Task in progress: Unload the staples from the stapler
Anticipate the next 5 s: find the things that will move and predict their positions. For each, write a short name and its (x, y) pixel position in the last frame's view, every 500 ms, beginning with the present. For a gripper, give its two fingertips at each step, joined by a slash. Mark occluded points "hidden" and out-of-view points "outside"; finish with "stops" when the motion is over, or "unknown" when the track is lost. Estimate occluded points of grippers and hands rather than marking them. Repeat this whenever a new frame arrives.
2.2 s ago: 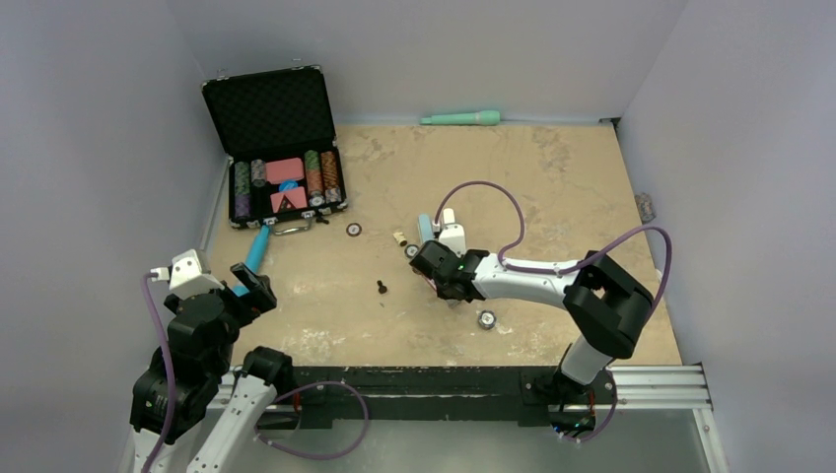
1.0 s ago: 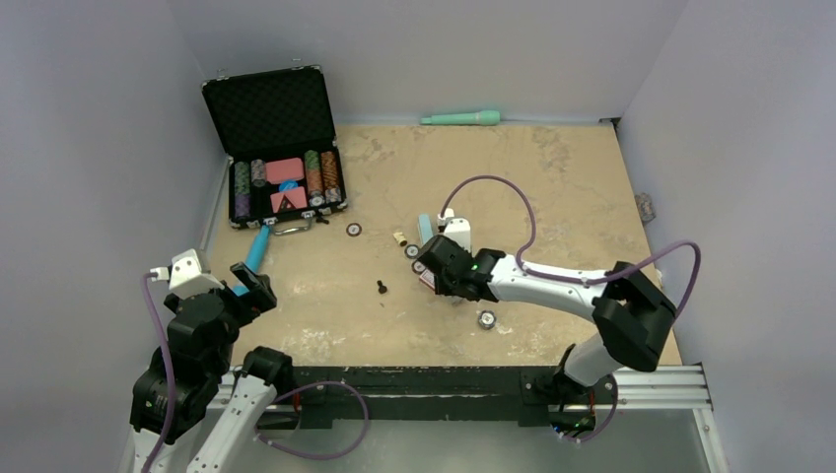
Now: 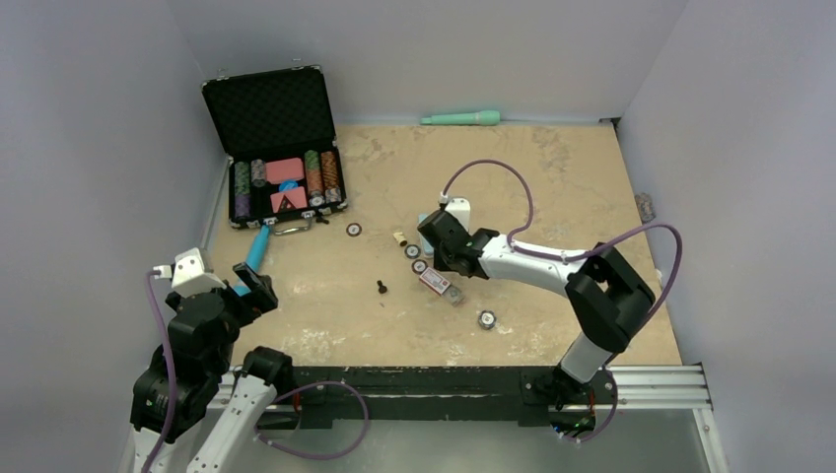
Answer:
robot's left gripper: (224, 294)/(266, 276) (224, 293)/(266, 276) (224, 293)/(266, 276) (231, 291)/(273, 276) (305, 289)/(337, 288) (352, 313)/(369, 314) (387, 324)/(389, 324) (401, 322)/(401, 322) (410, 319)/(410, 319) (416, 317)/(416, 317) (422, 313)/(422, 313)
robot's right gripper: (442, 259)/(447, 259) (442, 268)/(444, 268) (420, 293)/(422, 293) (414, 285)/(419, 284) (448, 242)/(459, 243) (468, 255)/(477, 257) (466, 262)/(471, 263) (463, 269)/(464, 269) (463, 278)/(463, 278) (458, 278)/(458, 278) (455, 281)/(455, 281)

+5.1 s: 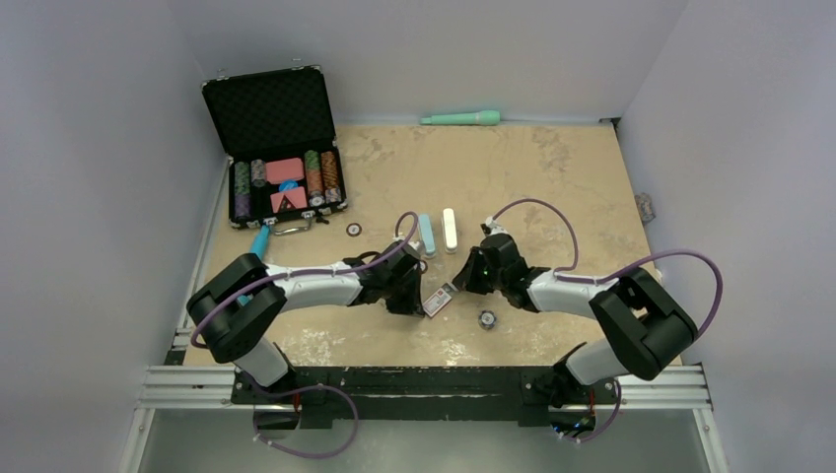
robot's left gripper: (423, 313)/(423, 313) (424, 312)/(424, 312) (426, 311)/(426, 311) (427, 310)/(427, 310) (426, 310)/(426, 310) (415, 310)/(415, 310) (413, 290)/(414, 291) (362, 285)/(386, 291) (307, 285)/(341, 297) (291, 281)/(330, 294) (261, 282)/(303, 284)
robot's right gripper: (454, 281)/(454, 281) (453, 282)/(453, 282) (450, 284)/(450, 284) (448, 284)/(448, 284) (447, 285)/(447, 285) (452, 303)/(452, 303) (444, 312)/(468, 314) (443, 294)/(473, 294) (467, 270)/(494, 267) (539, 254)/(554, 246) (571, 259)/(583, 260)

